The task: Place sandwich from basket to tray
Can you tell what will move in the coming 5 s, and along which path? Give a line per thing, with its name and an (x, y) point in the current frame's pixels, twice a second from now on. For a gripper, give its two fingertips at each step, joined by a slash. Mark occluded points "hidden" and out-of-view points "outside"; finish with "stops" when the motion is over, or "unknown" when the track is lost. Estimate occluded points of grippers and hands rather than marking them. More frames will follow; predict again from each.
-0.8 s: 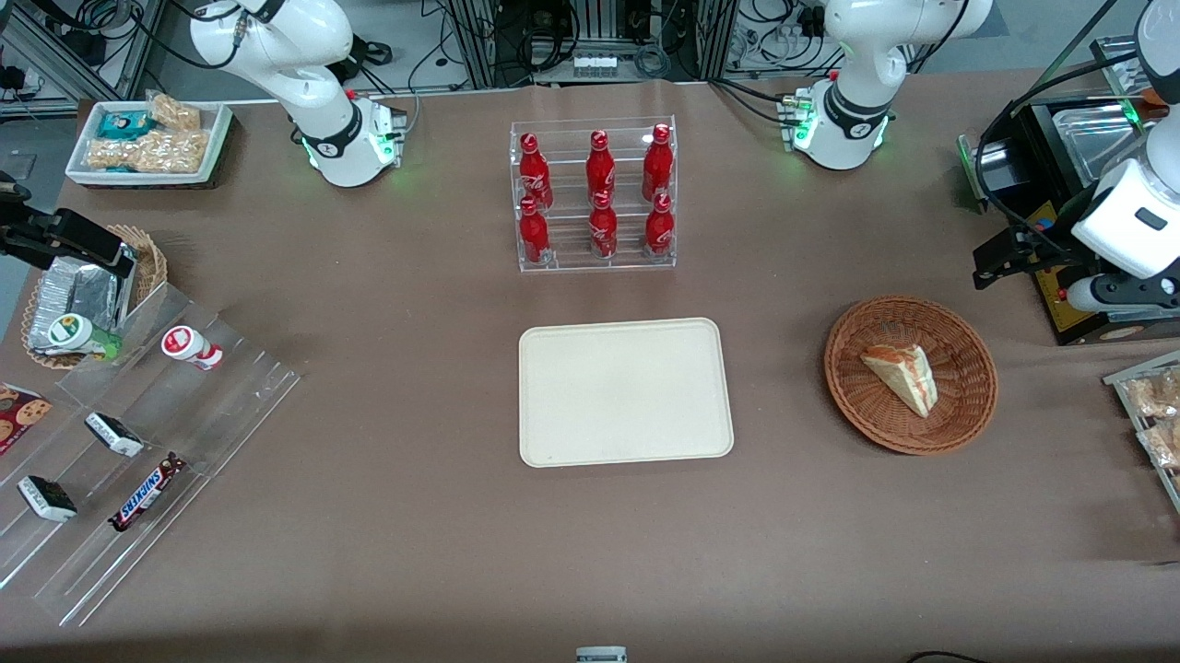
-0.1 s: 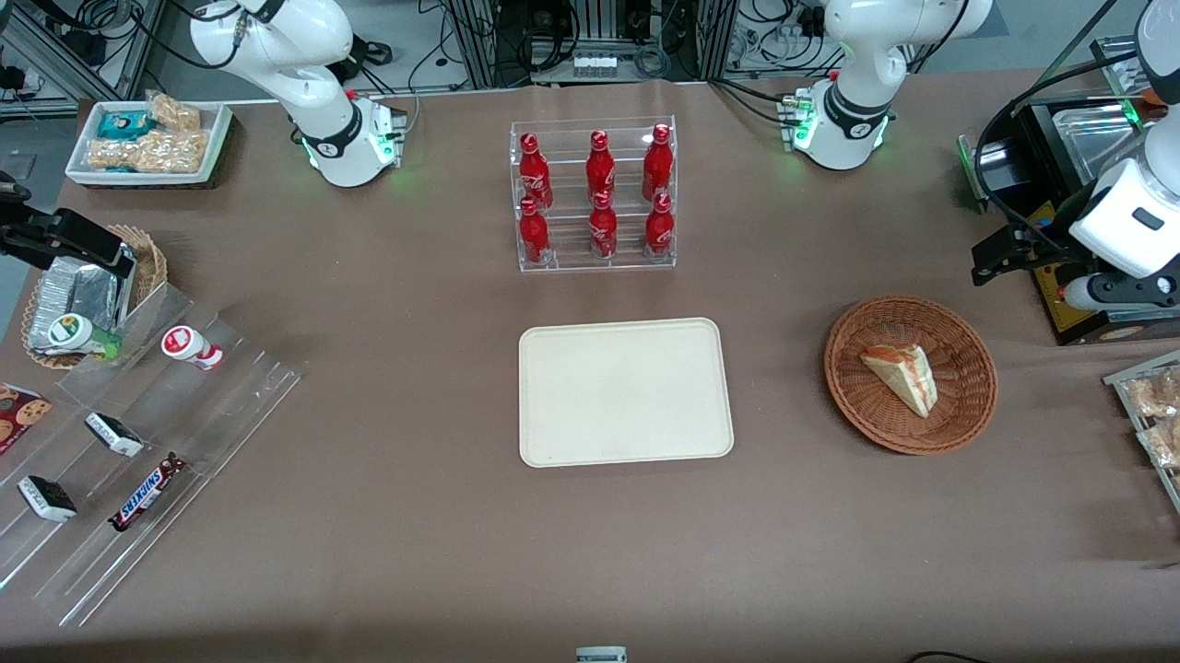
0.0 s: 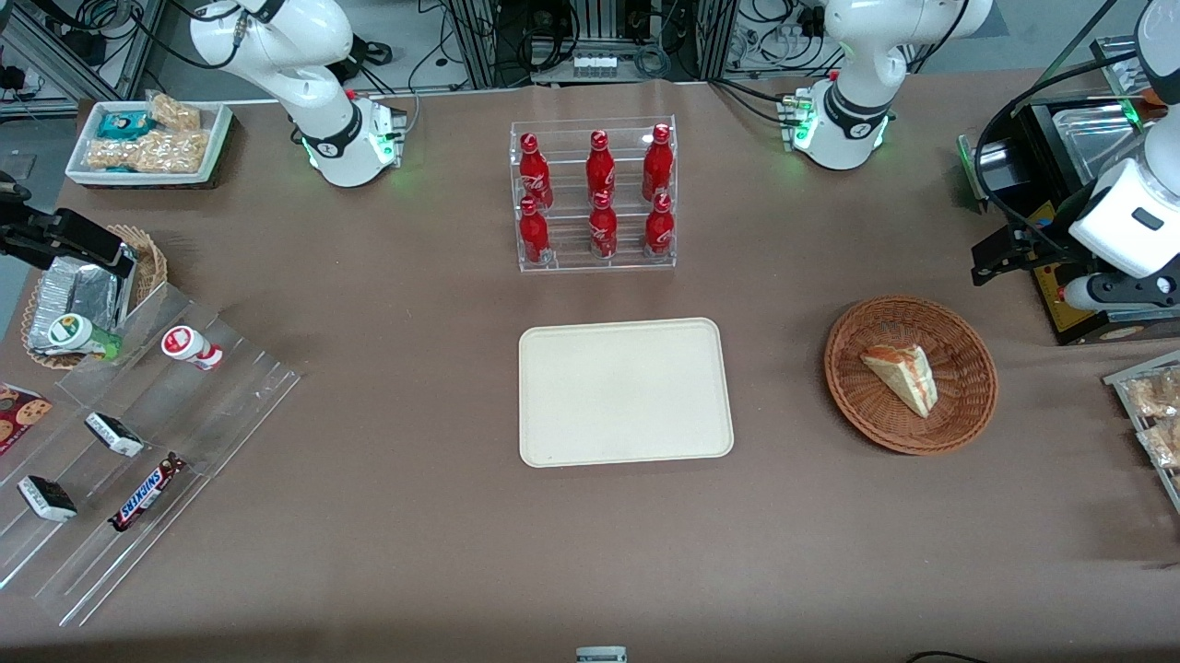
triangular sandwich: (903, 376) (903, 376) (903, 376) (903, 376) (903, 376) (902, 379) (839, 393) (720, 408) (646, 408) (629, 403) (623, 400)
gripper: (977, 279)/(1054, 278) (946, 292)/(1015, 291) (921, 341)/(978, 333) (903, 367)/(942, 335) (898, 380)/(924, 342) (901, 374)/(909, 359) (863, 384)/(871, 376) (709, 394)/(716, 390) (643, 385)/(650, 383) (623, 378)/(629, 377) (607, 382)/(630, 377)

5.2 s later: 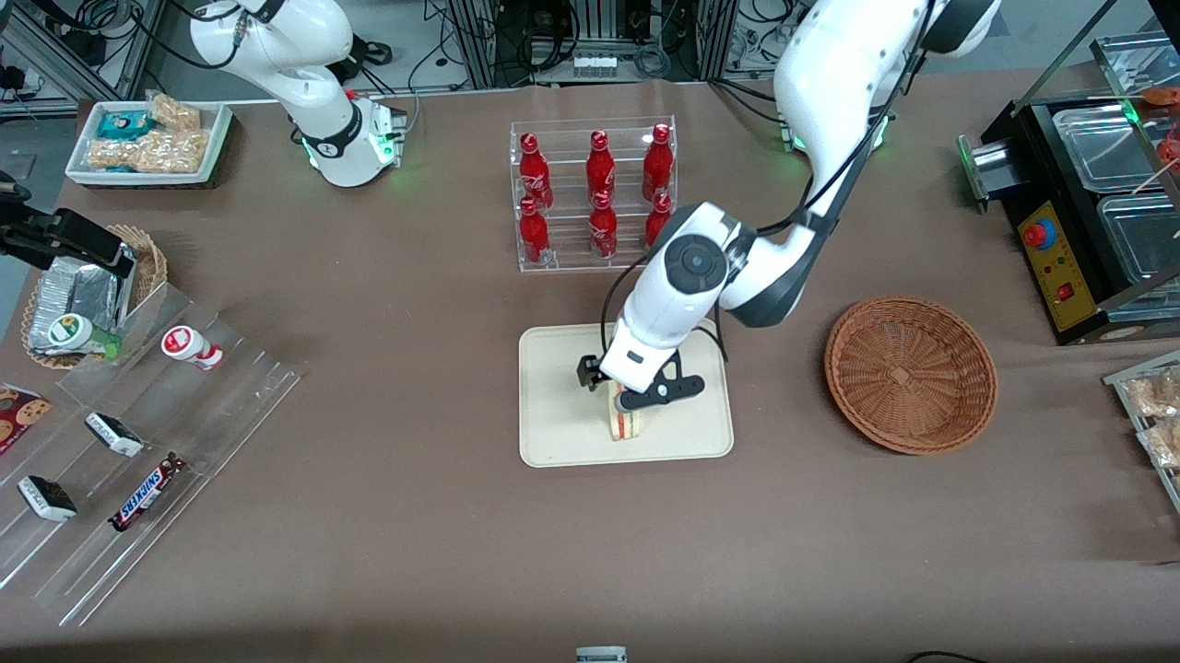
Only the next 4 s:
gripper: (593, 387)/(631, 378) (658, 360)/(716, 344) (769, 386)/(828, 368) (867, 332)/(936, 322) (902, 289)/(973, 280) (931, 291)/(1003, 285) (948, 272)/(1023, 272) (960, 271)/(1036, 272) (967, 271)/(1045, 271)

